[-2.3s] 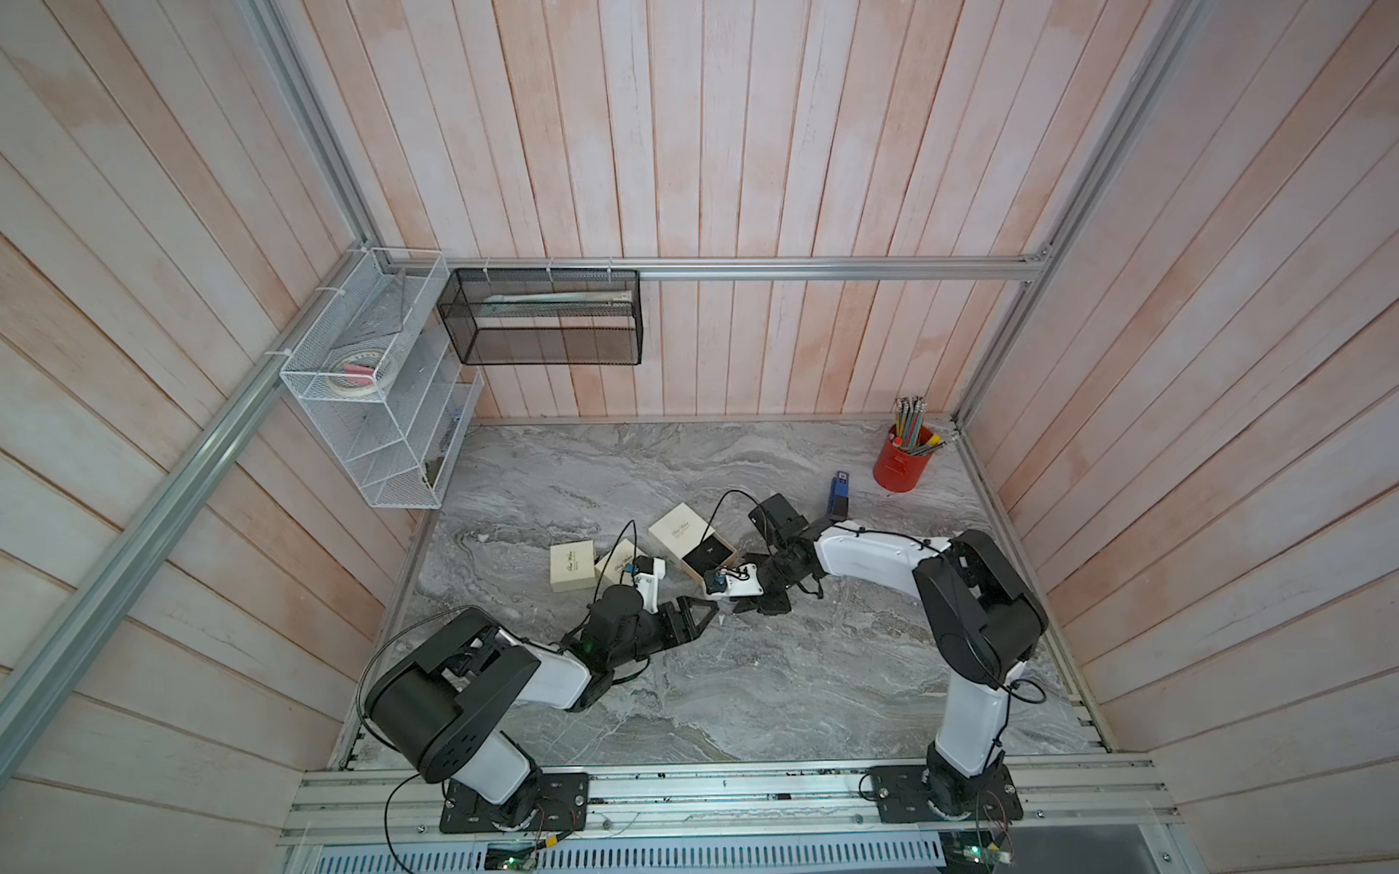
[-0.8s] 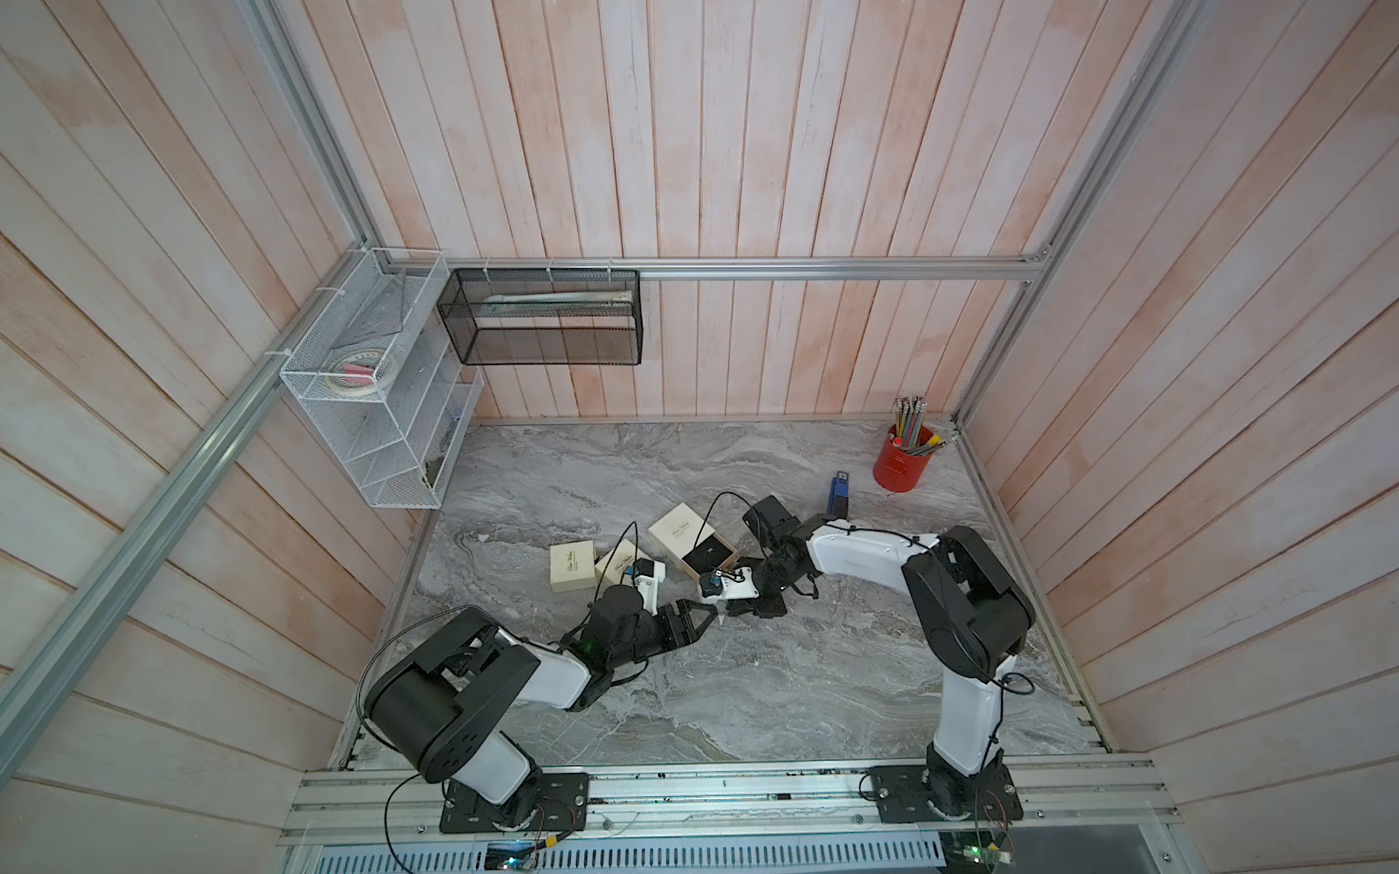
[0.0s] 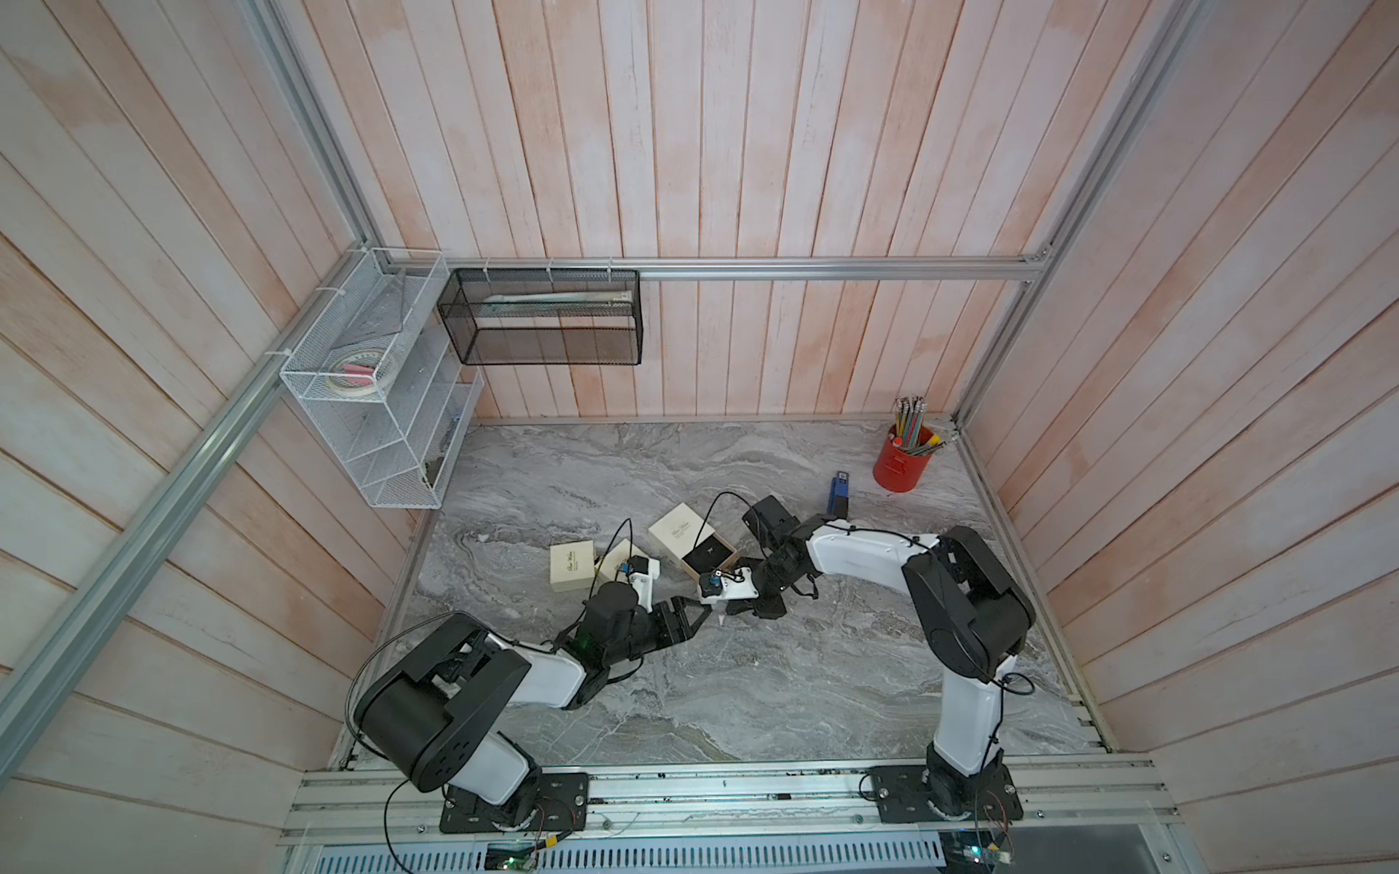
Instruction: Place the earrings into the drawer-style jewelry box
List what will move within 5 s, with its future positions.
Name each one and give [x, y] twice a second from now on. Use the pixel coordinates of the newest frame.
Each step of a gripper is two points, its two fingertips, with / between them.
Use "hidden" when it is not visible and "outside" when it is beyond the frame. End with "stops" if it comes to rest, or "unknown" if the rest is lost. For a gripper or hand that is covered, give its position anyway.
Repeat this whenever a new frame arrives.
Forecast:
robot's left gripper: [685, 616]/[709, 607] [668, 559]/[694, 551] [663, 530]/[690, 518] [661, 539]/[690, 524] [678, 520]/[705, 508] [681, 527]/[705, 516] [685, 540]/[706, 529] [681, 546]/[701, 535] [670, 539]/[693, 528] stops
robot's right gripper: [729, 614]/[729, 614] [724, 590]/[724, 590] [718, 546]/[718, 546] [725, 534]/[725, 534] [728, 532]/[728, 532] [726, 539]/[726, 539] [712, 543]/[712, 543] [710, 539]/[710, 539] [702, 543]/[702, 543] stops

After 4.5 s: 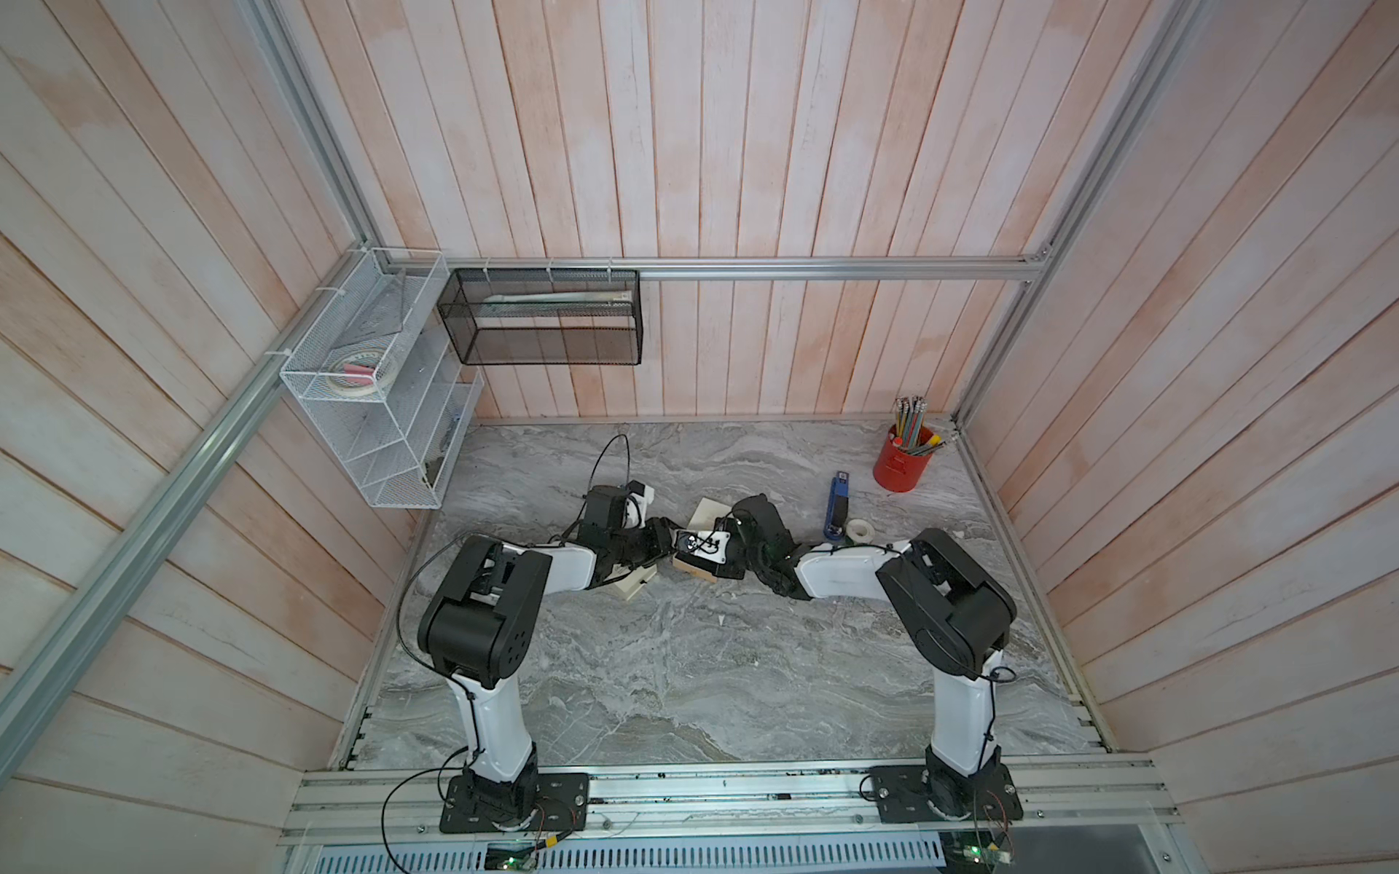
robot's right gripper: [698, 541]/[698, 541] [696, 541]/[696, 541] [697, 542]/[697, 542] [699, 542]/[699, 542] [699, 546]/[699, 546] [698, 548]/[698, 548] [696, 550]/[697, 542] [699, 535]/[700, 528] [704, 492]/[704, 492] [694, 515]/[694, 515] [704, 534]/[704, 534]

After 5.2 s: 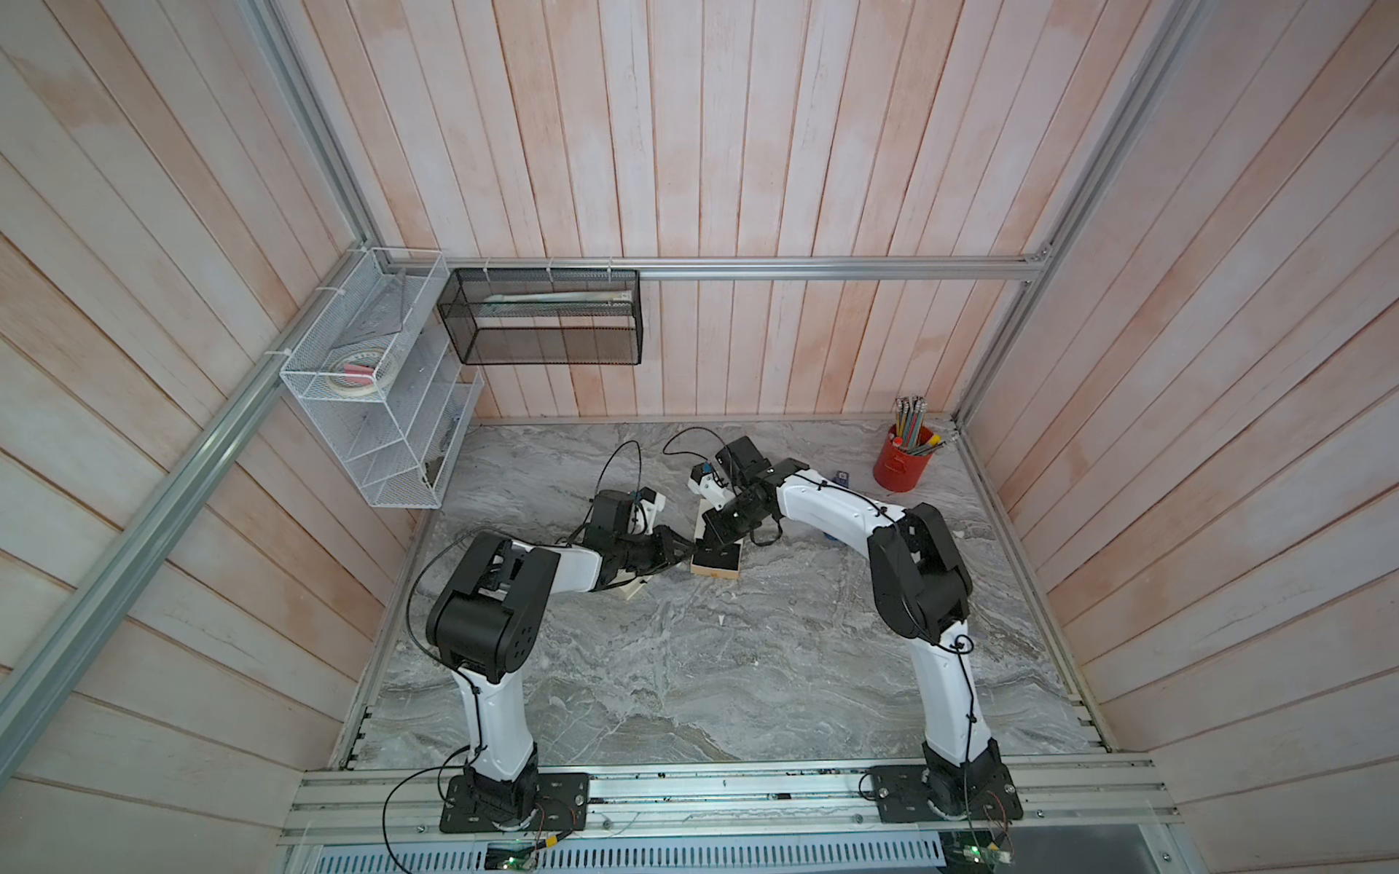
robot's left gripper: [692, 552]/[697, 549] [692, 552]/[697, 549] [692, 552]/[697, 549] [692, 552]/[697, 549] [692, 552]/[697, 549] [692, 552]/[697, 549] [685, 549]/[693, 545] [691, 449]/[711, 445] [714, 486]/[734, 484] [710, 505]/[729, 503] [702, 521]/[720, 519]
robot's right gripper: [705, 540]/[705, 540] [706, 543]/[706, 543] [708, 546]/[708, 546] [706, 547]/[706, 547] [706, 550]/[706, 550] [707, 554]/[707, 554] [722, 513]/[723, 513] [749, 558]/[760, 556] [723, 589]/[730, 587] [727, 592]/[732, 591] [733, 578]/[737, 578]

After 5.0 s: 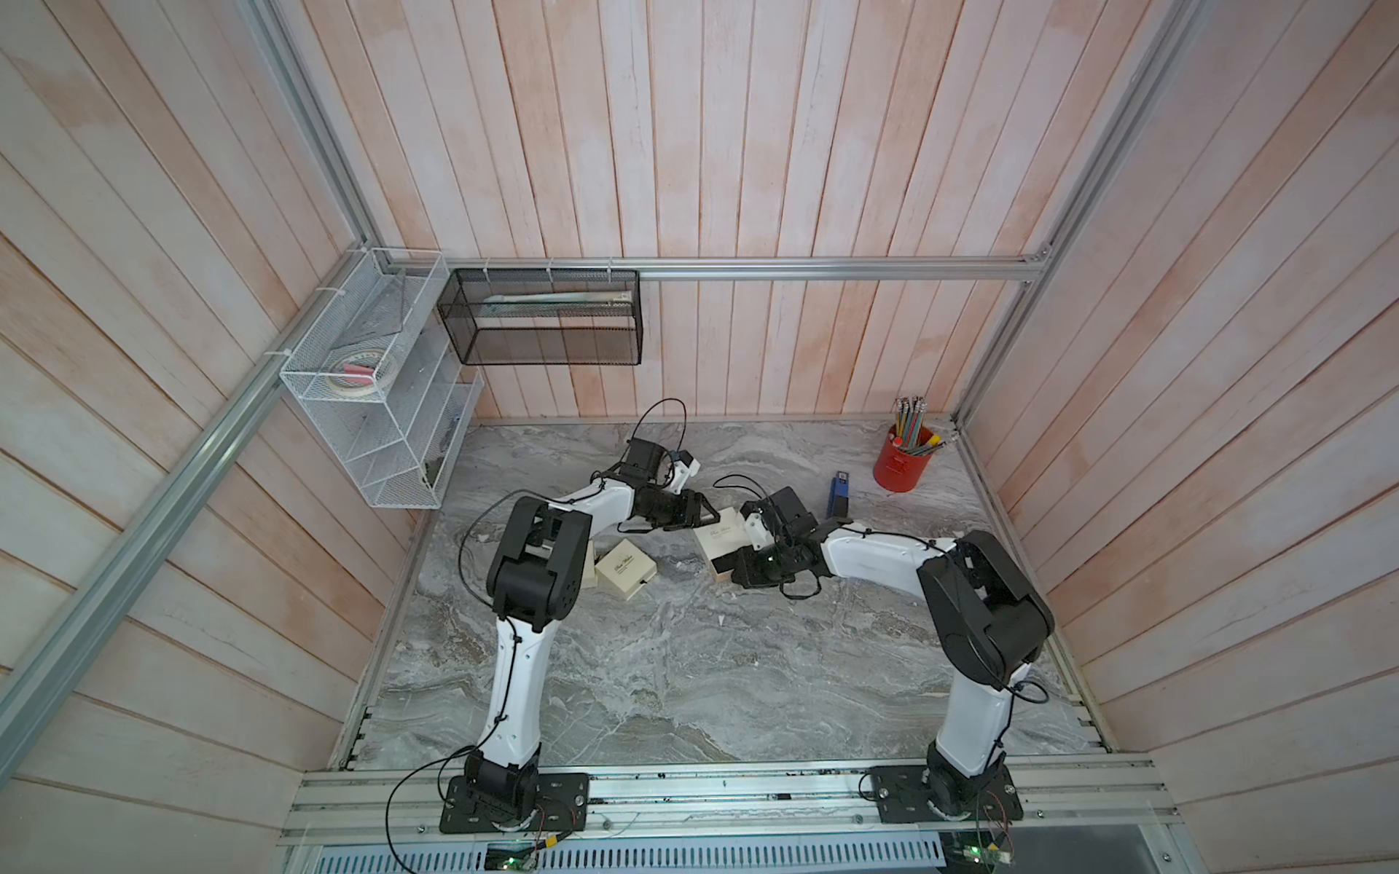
small cream box: [625, 570] [625, 570] [625, 570] [625, 570] [627, 570] [640, 556] [654, 539] stops
small cream box: [573, 566] [573, 566] [573, 566] hidden hidden hidden [573, 566] [573, 566] [576, 566] [594, 567] [611, 568]
robot's left gripper: [702, 521]/[720, 519] [706, 535]/[723, 532] [686, 510]/[715, 507] [617, 555]/[651, 540] [608, 583]/[646, 565] [620, 572]/[654, 560] [645, 565]/[673, 562] [645, 548]/[681, 545] [535, 564]/[577, 540] [564, 559]/[599, 542] [602, 542]/[635, 534]
robot's right gripper: [733, 578]/[737, 578] [734, 573]/[739, 572] [746, 560]/[766, 557] [736, 509]/[763, 505] [737, 519]/[762, 517] [731, 529]/[752, 528] [737, 542]/[754, 542] [743, 540]/[762, 540] [740, 523]/[761, 522] stops

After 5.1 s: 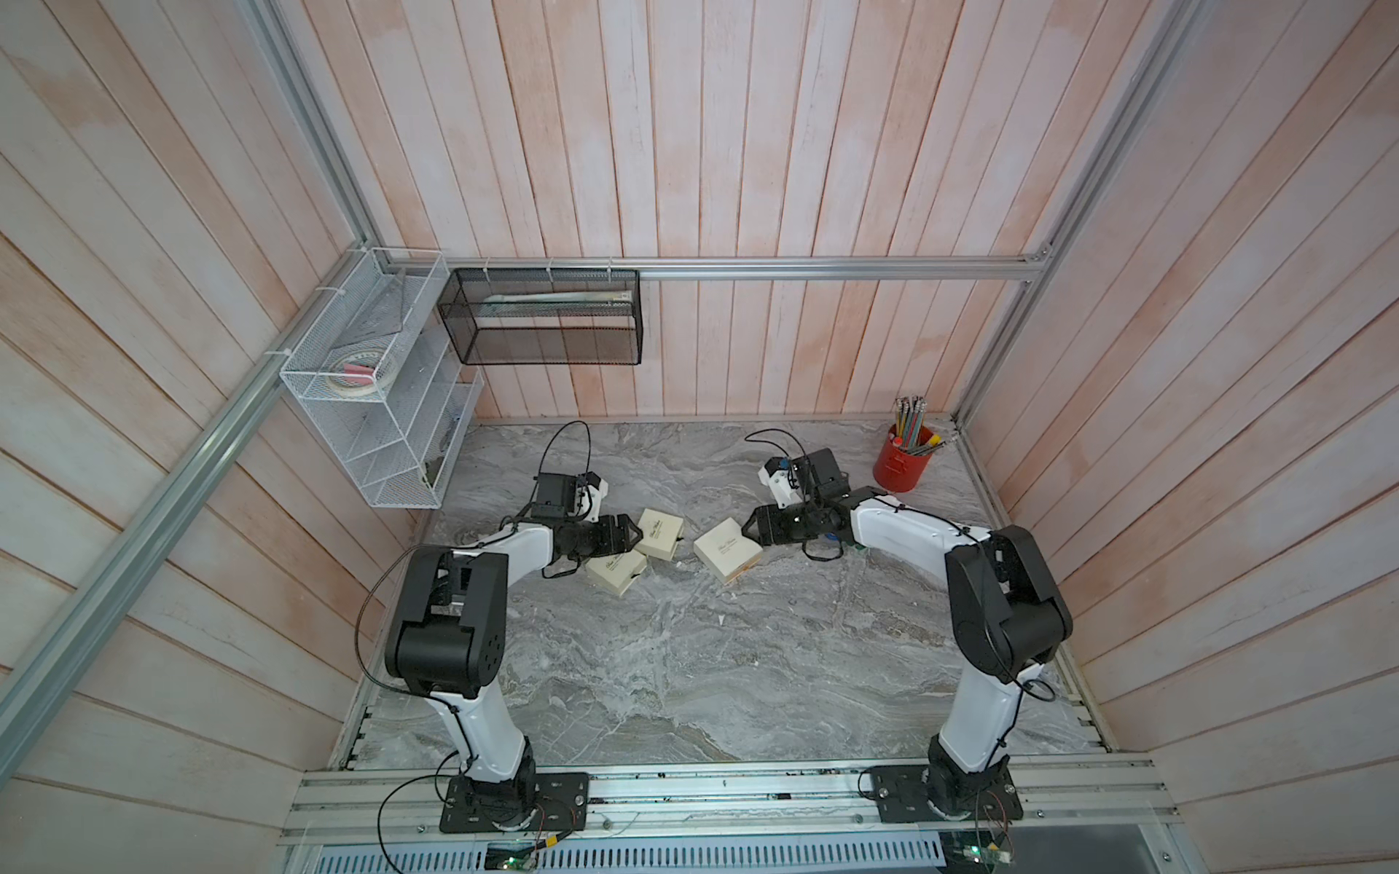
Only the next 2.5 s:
robot's left gripper: [610, 542]/[643, 536] [609, 517]/[649, 513] [511, 501]/[563, 485] [510, 538]/[563, 530] [507, 532]/[560, 527] [507, 527]/[560, 523]
robot's right gripper: [743, 532]/[763, 530] [775, 500]/[809, 501] [885, 494]/[935, 511] [905, 494]/[958, 506] [901, 512]/[956, 518] [895, 529]/[947, 534]

